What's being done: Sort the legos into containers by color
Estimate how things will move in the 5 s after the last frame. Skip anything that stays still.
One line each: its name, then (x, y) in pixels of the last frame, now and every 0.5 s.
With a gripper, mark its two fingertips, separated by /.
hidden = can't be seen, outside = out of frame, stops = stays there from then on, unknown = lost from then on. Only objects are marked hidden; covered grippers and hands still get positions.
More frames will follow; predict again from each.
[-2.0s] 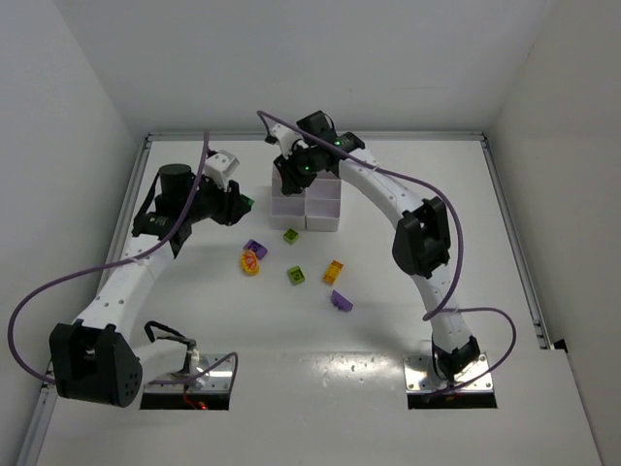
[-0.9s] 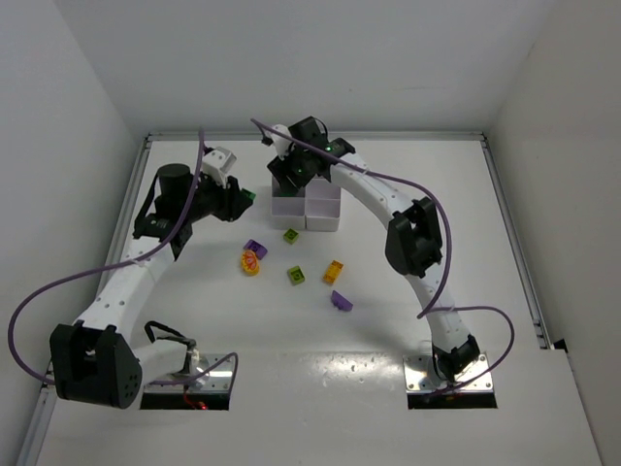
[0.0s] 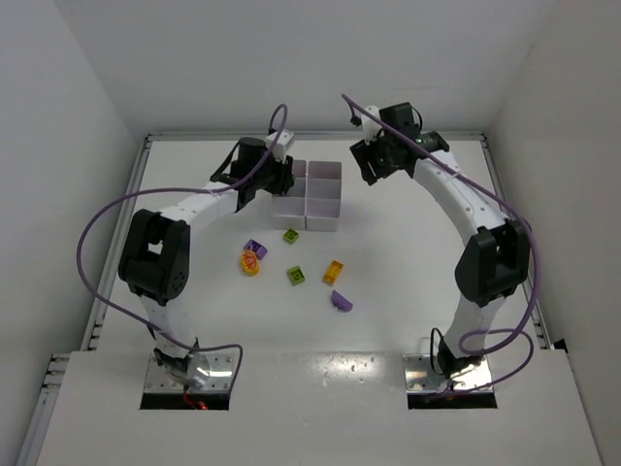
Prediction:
robot's left gripper: (284, 178)/(293, 182) (289, 177)/(301, 183) (272, 180)/(287, 185) (186, 161)/(210, 162) (174, 180)/(201, 180) (172, 186)/(200, 187) (172, 186)/(200, 188) (175, 189)/(202, 191) (222, 231)/(239, 252) (275, 256)/(283, 279) (288, 260)/(294, 283)
robot's right gripper: (366, 176)/(383, 165) (372, 187)/(389, 175) (356, 196)/(369, 183) (293, 235)/(298, 229) (290, 243)/(299, 235) (288, 249)/(301, 236) (281, 246)/(294, 232) (284, 236)/(290, 230) (297, 214)/(304, 207) (364, 193)/(373, 189) (376, 193)/(385, 190)

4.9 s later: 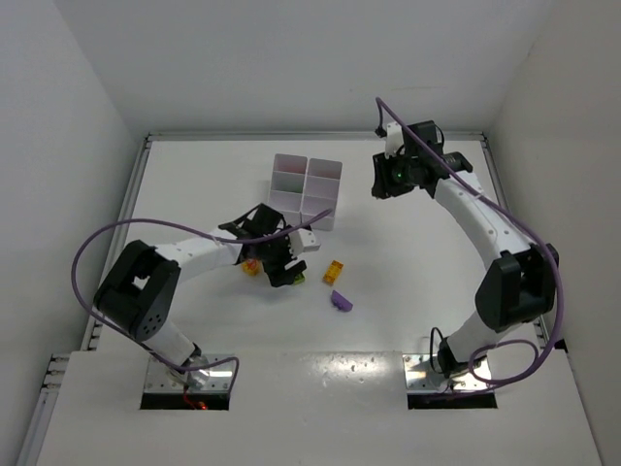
robot's left gripper: (286, 259)/(293, 282) (298, 265)/(303, 288) (300, 268)/(303, 282) (275, 209)/(286, 220) (261, 199)/(274, 207) (259, 198)/(272, 206) (258, 199)/(271, 207) (258, 200)/(270, 208) (278, 197)/(291, 205) (318, 183)/(333, 186) (320, 182)/(336, 185)
robot's right gripper: (375, 192)/(384, 189) (378, 194)/(388, 191) (381, 193)/(390, 190) (337, 184)/(345, 179) (318, 188)/(326, 184) (320, 187)/(329, 184) (319, 185)/(328, 184) (314, 185)/(333, 182) (323, 162)/(347, 157) (382, 150)/(408, 148) (396, 149)/(422, 148)

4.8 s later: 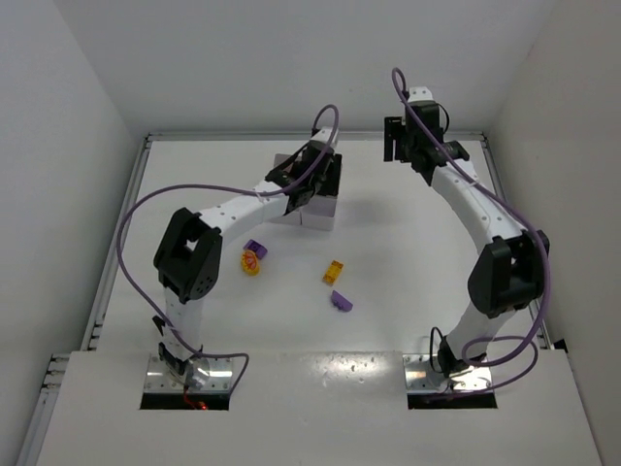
orange rectangular lego brick: (333, 272) (333, 272) (333, 272) (333, 272) (333, 272) (333, 272) (333, 272) (332, 270) (301, 226) (282, 207) (275, 200)
robot's left gripper: (321, 179)/(337, 182) (316, 187)/(331, 190) (313, 187)/(333, 192) (312, 155)/(339, 164) (250, 175)/(276, 185) (230, 212)/(256, 225) (215, 230)/(243, 242) (209, 233)/(237, 245) (207, 234)/(236, 246) (202, 230)/(232, 242) (199, 230)/(230, 241)
robot's right gripper: (391, 149)/(417, 148) (397, 150)/(422, 149) (389, 156)/(415, 152) (384, 199)/(400, 190) (368, 273)/(365, 256) (358, 269)/(345, 253) (344, 271)/(329, 258) (342, 278)/(329, 269) (316, 243)/(311, 235) (284, 202)/(285, 193) (283, 208)/(285, 199)

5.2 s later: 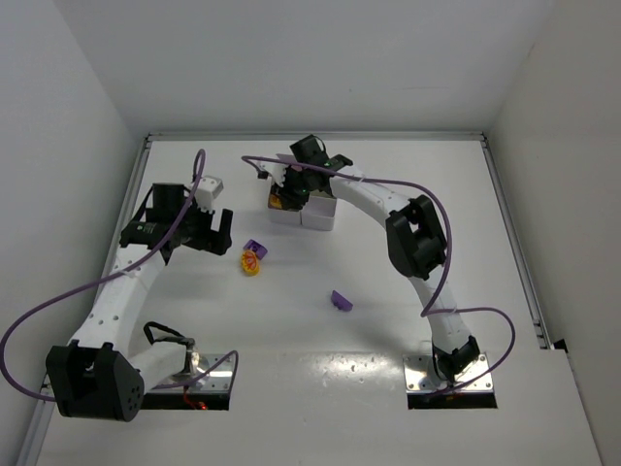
rounded orange patterned lego: (250, 262) (250, 262) (250, 262) (250, 262) (250, 262) (250, 261) (250, 259) hidden (288, 204) stops
robot's left gripper: (199, 232)/(230, 242) (206, 234)/(235, 246) (232, 245)/(254, 253) (235, 260)/(258, 259) (234, 274)/(256, 270) (243, 265)/(264, 261) (245, 261)/(260, 259) (251, 230)/(265, 236) (272, 194)/(281, 207) (276, 185)/(283, 200) (277, 185)/(284, 199)
robot's right gripper: (284, 206)/(286, 197) (282, 213)/(286, 194) (309, 167)/(323, 150) (341, 184)/(358, 170) (351, 178)/(369, 164) (355, 180)/(373, 167) (357, 179)/(374, 167) (356, 179)/(373, 167) (356, 179)/(374, 166) (359, 179)/(377, 166) (362, 179)/(380, 166)

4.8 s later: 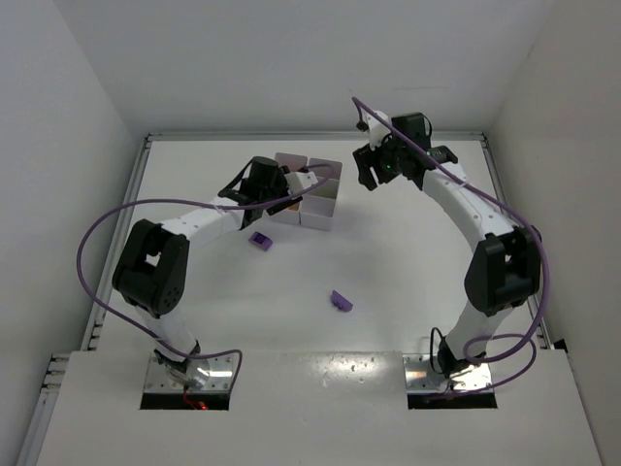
purple sloped lego piece: (342, 301) (342, 301) (342, 301) (342, 301) (342, 301) (342, 301) (344, 298) hidden hidden hidden (313, 211)
robot's left gripper: (276, 185)/(283, 199) (279, 186)/(286, 200) (270, 181)/(284, 203) (239, 175)/(258, 189) (212, 200)/(234, 206) (191, 207)/(222, 211) (191, 213)/(213, 216) (204, 213)/(234, 221) (202, 213)/(231, 219) (209, 216)/(237, 222) (239, 209)/(241, 231)
robot's right gripper: (361, 180)/(379, 167) (362, 179)/(380, 166) (362, 179)/(380, 166) (352, 215)/(362, 198) (344, 305)/(347, 289) (335, 306)/(342, 294) (339, 299)/(342, 293) (304, 199)/(306, 192) (319, 213)/(320, 207) (318, 214)/(320, 199) (332, 180)/(342, 167)

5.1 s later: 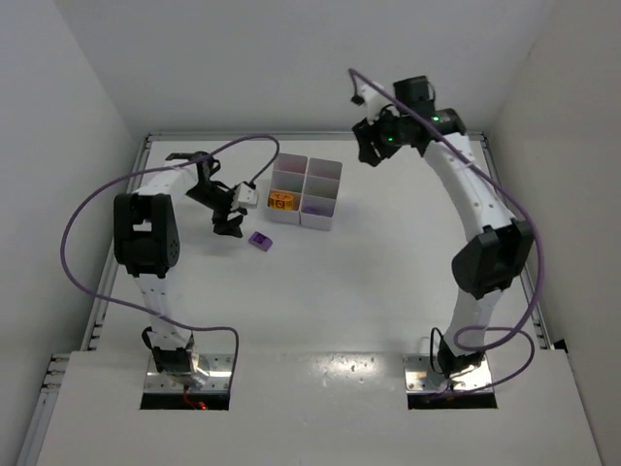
purple rectangular lego brick: (260, 241) (260, 241) (260, 241) (270, 238) (319, 208) (326, 204) (326, 204) (323, 205) (316, 209) stops
robot's left gripper: (248, 215)/(243, 237) (267, 234)/(256, 254) (268, 232)/(260, 246) (265, 242)/(261, 250) (326, 202)/(322, 213) (328, 199)/(327, 209) (327, 199)/(325, 209) (325, 199)/(323, 209) (315, 187)/(311, 213) (318, 172)/(318, 202) (258, 161)/(282, 176)
robot's right gripper: (359, 159)/(372, 147) (391, 166)/(406, 158) (393, 168)/(408, 160) (392, 169)/(407, 161) (396, 169)/(412, 161) (405, 168)/(421, 160) (407, 169)/(423, 162) (407, 169)/(423, 162) (406, 170)/(422, 163) (401, 167)/(416, 159) (378, 184)/(395, 180)

